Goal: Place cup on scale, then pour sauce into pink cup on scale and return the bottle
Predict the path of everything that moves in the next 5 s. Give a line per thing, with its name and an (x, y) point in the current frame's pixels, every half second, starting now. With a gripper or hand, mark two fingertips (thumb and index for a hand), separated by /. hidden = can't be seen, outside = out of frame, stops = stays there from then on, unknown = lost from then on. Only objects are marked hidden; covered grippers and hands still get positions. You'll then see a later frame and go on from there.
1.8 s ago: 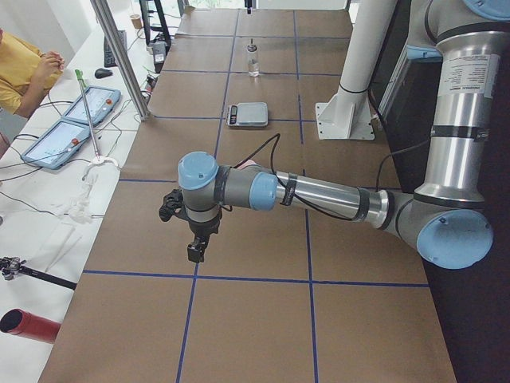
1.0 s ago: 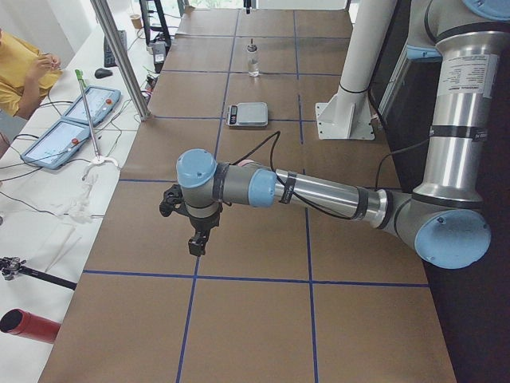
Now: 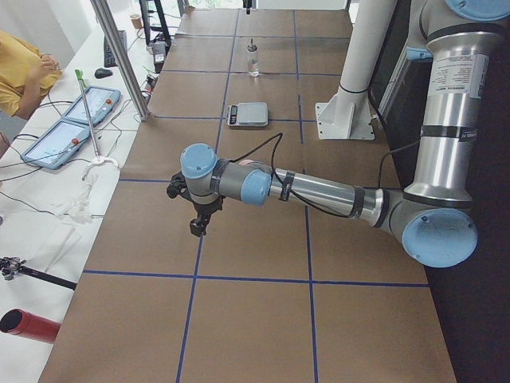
pink cup: (248, 172) (248, 172) (248, 172) (248, 172) (248, 172) (248, 172) (247, 171) (247, 151) (248, 123) (249, 102) (249, 102)
hand on the left: (49, 57)/(57, 64) (47, 57)/(54, 63) (46, 57)/(53, 63) (45, 57)/(52, 63) (44, 57)/(52, 63) (43, 57)/(51, 62) (42, 55)/(50, 61) (41, 55)/(50, 60) stops
robot's left gripper: (203, 233)/(218, 210) (216, 200)/(225, 179) (229, 184)/(234, 165) (239, 183)/(244, 165) (244, 182)/(248, 167) (245, 182)/(248, 172) (247, 177)/(247, 177) (240, 154)/(240, 154) (242, 115)/(242, 115) (251, 104)/(251, 104) (251, 104)/(251, 104)

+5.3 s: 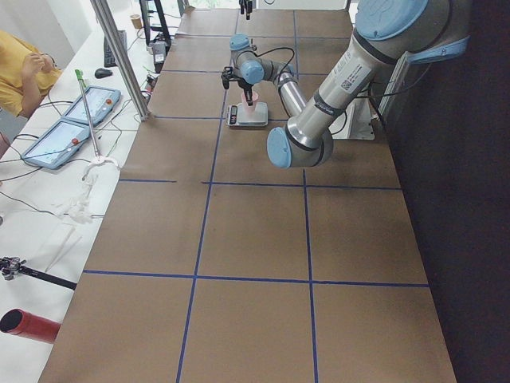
hand on the left: (38, 54)/(46, 61) (40, 55)/(49, 61) (42, 55)/(51, 61) (44, 55)/(53, 61) (44, 55)/(53, 60) (45, 54)/(53, 59) (45, 54)/(53, 59) (40, 52)/(47, 55) (19, 48)/(20, 47) (2, 45)/(0, 41) (2, 44)/(0, 40)
robot's left gripper: (252, 105)/(251, 105) (251, 106)/(251, 105) (250, 107)/(250, 107) (250, 109)/(250, 105) (257, 106)/(257, 91) (255, 111)/(255, 94) (245, 116)/(245, 99) (234, 130)/(236, 113) (232, 133)/(234, 117) stops
robot's right gripper: (251, 21)/(246, 16) (252, 21)/(246, 16) (252, 21)/(246, 16) (252, 21)/(246, 16) (252, 22)/(248, 18) (261, 33)/(257, 28) (271, 49)/(267, 43) (269, 61)/(267, 54) (263, 62)/(262, 54) (261, 62)/(261, 53) (259, 65)/(259, 55)

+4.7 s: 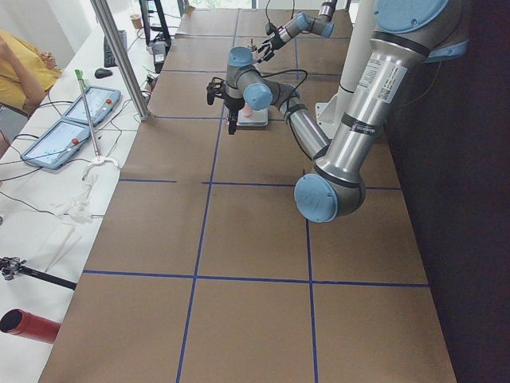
robot's right gripper: (261, 63)/(260, 53) (259, 66)/(258, 56) (257, 67)/(257, 57) (256, 66)/(256, 56) (253, 69)/(254, 60) (252, 69)/(253, 60) (251, 67)/(251, 61) (250, 64)/(250, 57) (250, 68)/(250, 61) (246, 76)/(245, 66) (246, 78)/(244, 67)

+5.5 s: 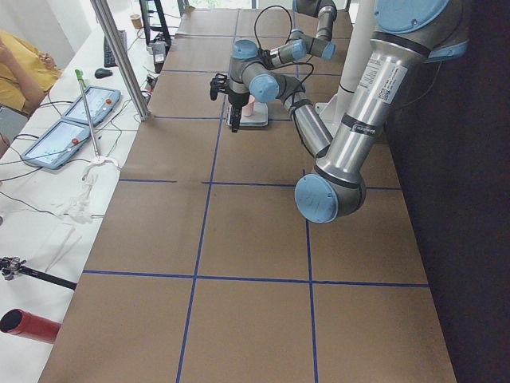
hand on the left: (1, 45)/(0, 41) (1, 45)/(0, 41) (1, 45)/(0, 41) (1, 45)/(0, 40) (1, 44)/(0, 38) (2, 41)/(1, 34) stops
robot's right gripper: (244, 79)/(241, 66) (242, 77)/(239, 64) (241, 77)/(238, 65) (240, 76)/(236, 65) (239, 74)/(235, 64) (238, 72)/(234, 64) (238, 70)/(233, 63) (237, 69)/(233, 62) stops

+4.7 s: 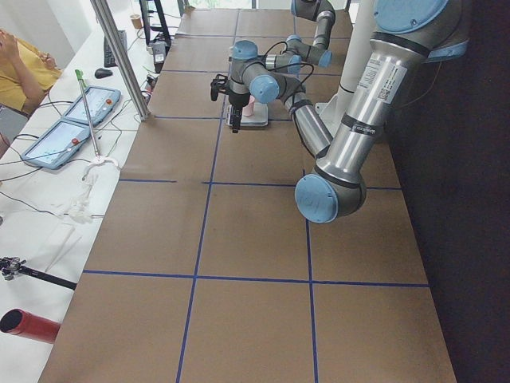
clear glass sauce bottle: (238, 64) hidden hidden hidden hidden hidden hidden (254, 54) hidden hidden hidden
hand on the left: (2, 38)/(1, 30) (3, 39)/(1, 31) (3, 39)/(1, 31) (3, 39)/(2, 31) (2, 39)/(1, 32) (2, 39)/(1, 32) (2, 39)/(1, 32) (2, 39)/(1, 32) (2, 40)/(0, 33) (2, 40)/(0, 33) (18, 43)/(25, 45)
robot's right gripper: (236, 67)/(232, 61) (236, 67)/(232, 59) (238, 71)/(235, 60) (240, 75)/(238, 62) (242, 74)/(242, 62) (245, 69)/(246, 60) (247, 62)/(249, 56) (248, 62)/(251, 56) (250, 65)/(252, 59) stops

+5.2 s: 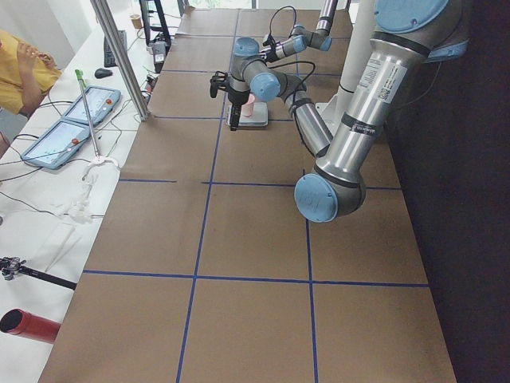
hand on the left: (25, 45)/(35, 50) (32, 48)/(42, 53) (38, 51)/(48, 56) (38, 52)/(47, 56) (38, 52)/(47, 57) (38, 53)/(48, 58) (41, 54)/(51, 59) (39, 54)/(49, 58) (35, 54)/(44, 57) (40, 55)/(48, 59) (45, 56)/(52, 61)
hand on the right: (45, 54)/(37, 54) (45, 53)/(38, 53) (45, 53)/(38, 52) (45, 54)/(38, 54) (46, 54)/(39, 53) (47, 53)/(41, 51) (47, 54)/(40, 53) (47, 54)/(39, 53) (46, 53)/(40, 51) (39, 51)/(29, 50) (34, 49)/(21, 49)
robot's left gripper: (233, 130)/(235, 115) (233, 130)/(235, 114) (233, 130)/(235, 114) (234, 130)/(236, 114) (234, 132)/(236, 116) (231, 134)/(235, 119) (226, 134)/(232, 119) (212, 147)/(221, 131) (200, 194)/(212, 173) (191, 238)/(203, 212) (198, 249)/(207, 222)
robot's right gripper: (252, 68)/(255, 61) (253, 68)/(256, 59) (257, 66)/(260, 57) (265, 65)/(267, 55) (273, 61)/(274, 51) (274, 60)/(274, 48) (271, 53)/(270, 42) (264, 41)/(263, 30) (256, 25)/(255, 18) (256, 14)/(256, 8) (255, 12)/(253, 5)

